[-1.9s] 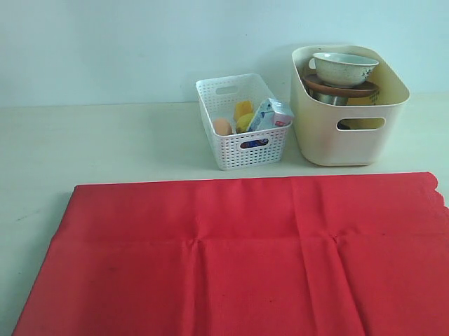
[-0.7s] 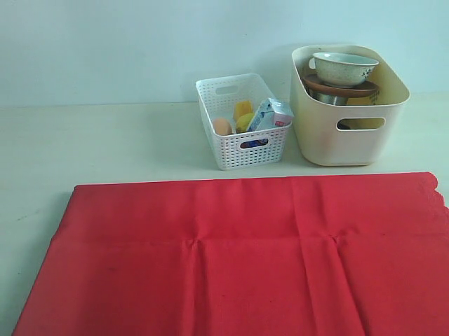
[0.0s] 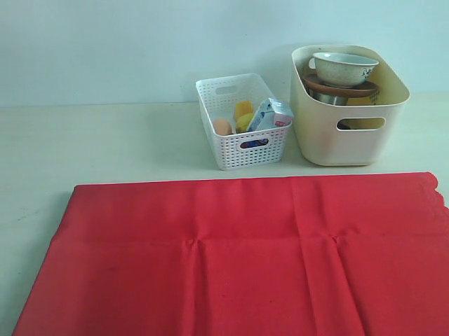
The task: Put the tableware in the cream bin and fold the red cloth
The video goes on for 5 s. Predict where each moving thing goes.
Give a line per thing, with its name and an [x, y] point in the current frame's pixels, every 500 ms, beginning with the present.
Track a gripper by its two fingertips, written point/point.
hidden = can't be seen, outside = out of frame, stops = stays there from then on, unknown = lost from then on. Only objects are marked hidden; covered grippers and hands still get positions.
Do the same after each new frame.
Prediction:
robot's left gripper: outside outside outside outside outside/[16, 211] [43, 238]/[82, 229] [65, 268]/[98, 251] [58, 288]/[92, 271] [51, 295]/[87, 280] [107, 294]/[134, 277] [131, 271]/[132, 271]

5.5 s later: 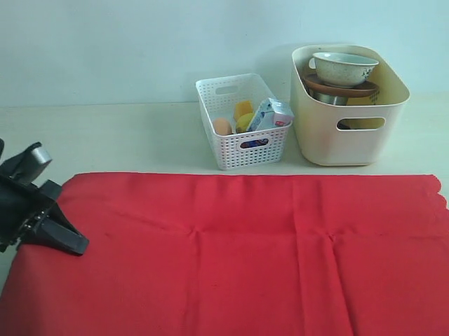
red cloth: [241, 258] [191, 251] [186, 246] [200, 249] [214, 251] [228, 252] [242, 253] [276, 256] [292, 259] [296, 260] [298, 260]
robot's left gripper: [106, 254]/[107, 253] [36, 214]/[37, 212] [62, 173]/[64, 172] [134, 183]/[135, 183] [172, 207]/[173, 207] [186, 193]/[188, 193] [208, 177]/[209, 177] [294, 202]/[296, 202] [348, 231]/[350, 232] [380, 230]/[435, 254] [376, 258]/[424, 303]
robot's right gripper: outside outside outside outside [419, 219]/[419, 219] [371, 244]/[372, 244] [356, 251]/[356, 251] [347, 254]/[348, 254] [354, 252]/[354, 252] [434, 198]/[434, 198] [421, 188]/[421, 187]

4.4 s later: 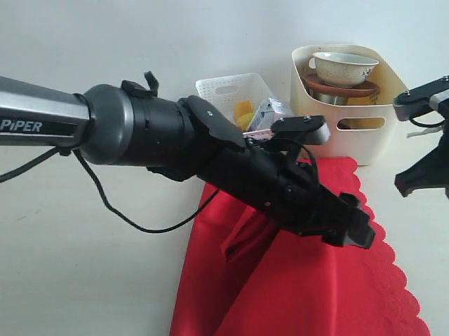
red cloth: [296, 260] [298, 260] [298, 260] [298, 260] [298, 260] [298, 260] [298, 260] [298, 260] [301, 254] [311, 250] [315, 249]
robot's left gripper: [358, 232]/[410, 251] [379, 263]/[427, 301] [387, 267]/outside [327, 208]/[353, 287] [222, 154]/[253, 223] [111, 44]/[166, 112] outside/[144, 51] outside/[145, 49] outside/[142, 65] outside/[143, 65] [77, 1]/[148, 69]
robot's right gripper: outside [421, 189]/[422, 188] [421, 184]/[422, 183] [417, 182]/[418, 182] [350, 172]/[361, 168] [291, 254]/[289, 204] [287, 280]/[274, 224] [276, 250]/[275, 240] [320, 169]/[321, 168] [388, 160]/[390, 160] [383, 179]/[404, 177]

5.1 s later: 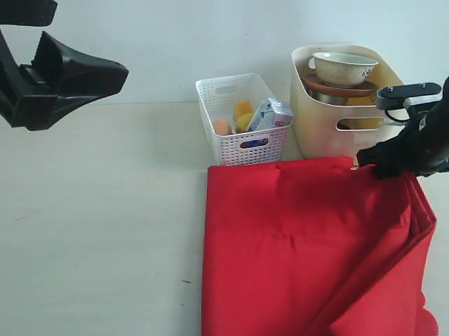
red cloth: [316, 249] [320, 251] [323, 253] stops
robot's left gripper: [81, 8]/[151, 75] [96, 31]/[169, 87] [105, 55]/[134, 77] [105, 56]/[111, 61] [102, 60]/[103, 61] outside outside outside [9, 197]/[10, 197] outside outside
robot's right gripper: [376, 174]/[412, 171] [397, 184]/outside [380, 230]/[440, 228] [427, 267]/outside [410, 287]/outside [379, 285]/[437, 282] [408, 286]/outside [389, 252]/[446, 243] [381, 251]/[438, 246] [380, 251]/[438, 246] [378, 245]/[436, 240]

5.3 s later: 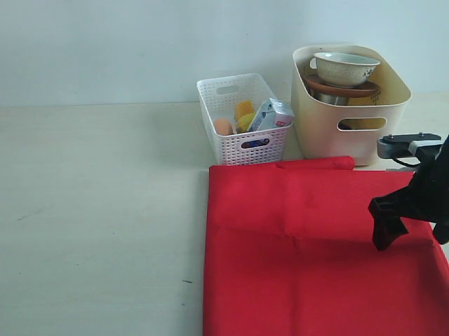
red cloth: [326, 253] [326, 253] [323, 253] [314, 253] [365, 253] [404, 247] [435, 237] [432, 229] [429, 221] [427, 213] [426, 204]
robot's right gripper: [378, 245]/[435, 239] [386, 244]/[442, 242] [369, 251]/[421, 249] [380, 248]/[383, 249] [440, 261]/[443, 261] outside outside outside outside outside outside

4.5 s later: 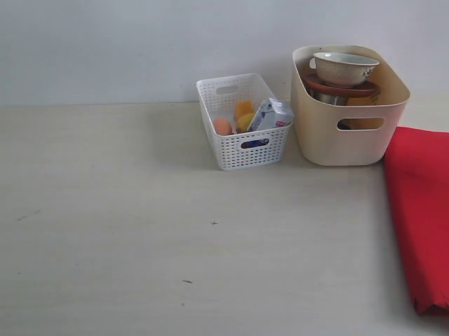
red cloth: [427, 213] [426, 204] [425, 195] [424, 188] [424, 183] [424, 177] [425, 167] [425, 163] [424, 160] [424, 150] [424, 148]
robot's right gripper: outside outside outside [429, 141]/[430, 141] outside outside outside outside outside [440, 137]/[440, 137] [431, 128]/[431, 128]

